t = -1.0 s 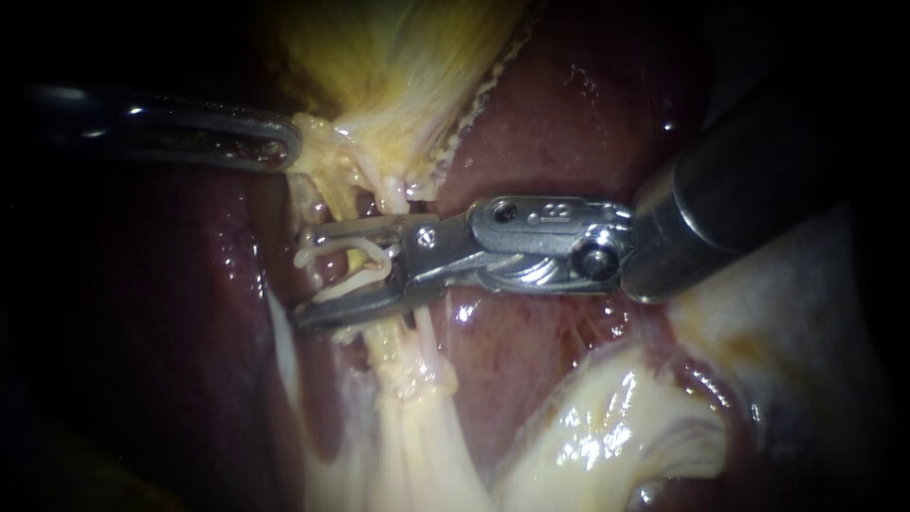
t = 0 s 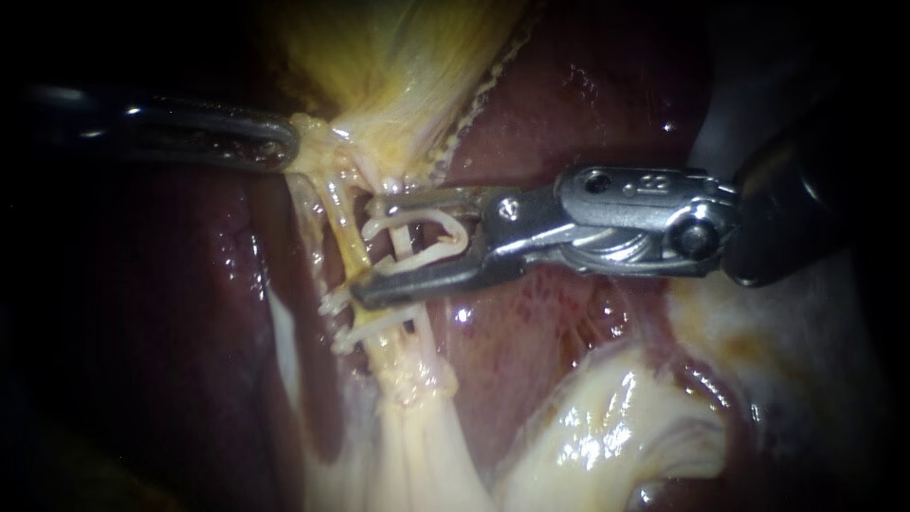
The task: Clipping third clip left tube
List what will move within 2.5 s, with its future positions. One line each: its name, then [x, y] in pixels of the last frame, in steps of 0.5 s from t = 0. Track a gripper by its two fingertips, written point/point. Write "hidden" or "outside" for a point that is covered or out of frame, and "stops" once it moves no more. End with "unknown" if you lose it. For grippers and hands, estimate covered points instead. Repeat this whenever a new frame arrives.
white surgical clip: [417, 239] [401, 228] [365, 223] [344, 210] [341, 202] [338, 193]
right gripper: [370, 205]/[354, 294] [363, 193]/[342, 272] [343, 193]/[307, 260] [327, 185]/[284, 235] [305, 186]/[280, 221] [283, 186]/[276, 208]

